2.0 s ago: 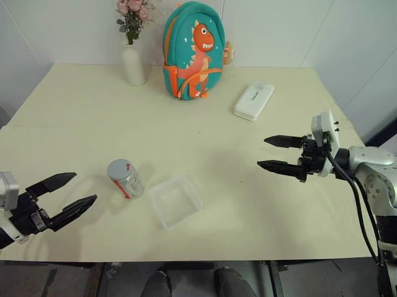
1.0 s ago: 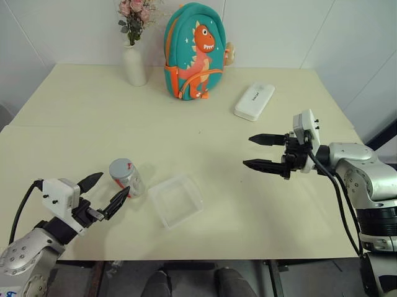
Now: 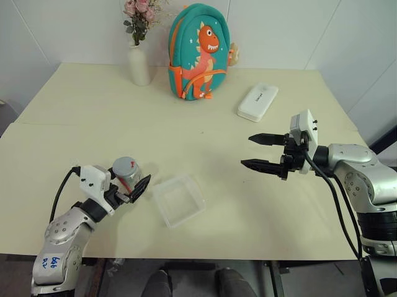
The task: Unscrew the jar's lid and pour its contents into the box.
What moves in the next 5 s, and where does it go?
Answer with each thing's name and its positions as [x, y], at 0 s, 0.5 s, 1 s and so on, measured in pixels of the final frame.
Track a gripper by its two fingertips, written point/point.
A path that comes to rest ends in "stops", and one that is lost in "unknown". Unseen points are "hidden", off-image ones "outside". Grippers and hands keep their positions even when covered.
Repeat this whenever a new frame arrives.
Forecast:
silver jar with red stripe: [131, 178] [127, 178] [127, 152] [148, 149] [163, 147] [175, 147] [177, 144] [177, 144] [182, 150] [182, 147] [182, 144]
grey round jar lid: [124, 167] [120, 166] [119, 137] [142, 131] [159, 130] [173, 129] [176, 127] [176, 126] [182, 130] [182, 127] [182, 125]
left gripper: [123, 162]/[151, 175] [121, 165]/[142, 171] [125, 141]/[144, 149] [148, 138]/[163, 149] [166, 137]/[177, 149] [181, 137]/[188, 150] [182, 135]/[190, 148] [183, 134]/[190, 148] [190, 140]/[196, 155] [189, 137]/[195, 153] [188, 135]/[195, 150]
right gripper: [248, 139]/[241, 161] [249, 139]/[241, 161] [234, 120]/[221, 141] [213, 108]/[193, 128] [194, 108]/[170, 128] [179, 109]/[152, 130] [178, 107]/[154, 127] [174, 109]/[153, 127] [172, 116]/[161, 134] [170, 110]/[159, 133] [167, 104]/[156, 132]

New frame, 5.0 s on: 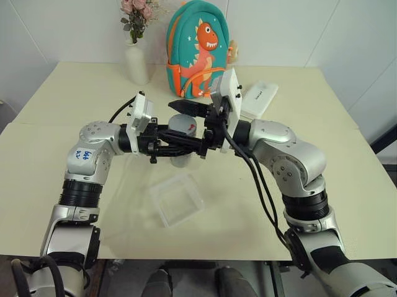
silver jar with red stripe: [182, 144] [182, 146] [182, 148] [177, 148] [174, 147] [178, 144] [181, 144] stops
grey round jar lid: [182, 125] [182, 127] [182, 129] [175, 130] [171, 129] [176, 126] [179, 126] stops
left gripper: [188, 135]/[195, 150] [188, 137]/[195, 152] [187, 139]/[195, 154] [182, 139]/[190, 154] [180, 137]/[189, 152] [184, 134]/[193, 149] [186, 135]/[196, 150] stops
right gripper: [167, 104]/[156, 132] [168, 106]/[155, 133] [170, 110]/[157, 137] [186, 117]/[172, 143] [200, 119]/[188, 145] [182, 103]/[167, 128] [171, 104]/[158, 129] [167, 110]/[156, 134] [173, 110]/[159, 135] [184, 113]/[170, 139] [192, 117]/[179, 143]

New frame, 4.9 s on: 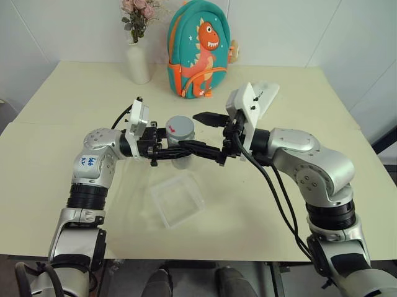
silver jar with red stripe: [181, 145] [182, 146] [183, 147] [185, 148] [186, 148] [186, 148] [187, 148] [188, 143] [188, 140] [187, 137] [190, 138]
grey round jar lid: [180, 127] [181, 127] [182, 128] [183, 129] [184, 129] [185, 129] [186, 129] [189, 124] [190, 121] [189, 117] [191, 116]
left gripper: [187, 135]/[196, 151] [187, 137]/[197, 152] [189, 138]/[198, 153] [191, 139]/[199, 154] [192, 139]/[200, 155] [193, 139]/[201, 154] [194, 139]/[201, 154] [196, 135]/[203, 151] [196, 132]/[202, 147] [196, 129]/[202, 145] [198, 129]/[205, 145]
right gripper: [192, 117]/[179, 143] [192, 116]/[179, 141] [187, 114]/[172, 139] [181, 112]/[166, 137] [178, 112]/[164, 137] [176, 114]/[165, 136] [175, 116]/[167, 136] [175, 111]/[170, 133] [176, 107]/[171, 128] [175, 103]/[170, 125] [177, 103]/[173, 125]

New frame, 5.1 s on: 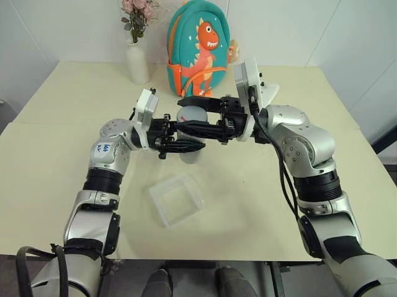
silver jar with red stripe: [191, 138] [191, 139] [188, 157] [179, 134] [162, 131] [157, 133] [161, 138] [179, 147] [184, 154] [184, 134] [159, 115]
grey round jar lid: [192, 116] [192, 117] [192, 98] [240, 107] [261, 164] [266, 182] stops
left gripper: [198, 129]/[206, 145] [198, 130]/[206, 145] [195, 148]/[202, 162] [187, 125]/[194, 141] [169, 123]/[178, 138] [164, 124]/[172, 142] [167, 128]/[177, 146] [188, 154]/[197, 146] [195, 158]/[202, 160] [195, 138]/[202, 136] [160, 106]/[174, 118]
right gripper: [177, 103]/[174, 126] [177, 103]/[174, 126] [175, 79]/[172, 111] [231, 92]/[221, 114] [258, 154]/[245, 164] [270, 172]/[250, 180] [271, 176]/[257, 195] [269, 173]/[260, 196] [258, 168]/[249, 190] [247, 164]/[240, 186] [249, 163]/[245, 190]

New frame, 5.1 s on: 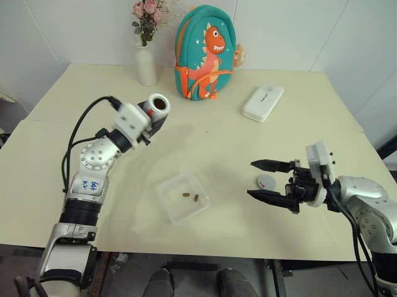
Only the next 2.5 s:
silver jar with red stripe: [153, 111] [154, 135] [154, 150] [149, 155] [148, 157] [148, 160]
left gripper: [151, 100]/[167, 115] [152, 126]/[168, 135] [156, 142]/[171, 152] [148, 147]/[169, 162] [135, 149]/[150, 167] [122, 156]/[130, 178]
right gripper: [251, 163]/[247, 191] [266, 153]/[262, 183] [274, 149]/[269, 179] [268, 149]/[262, 179] [269, 148]/[263, 177] [279, 146]/[273, 176]

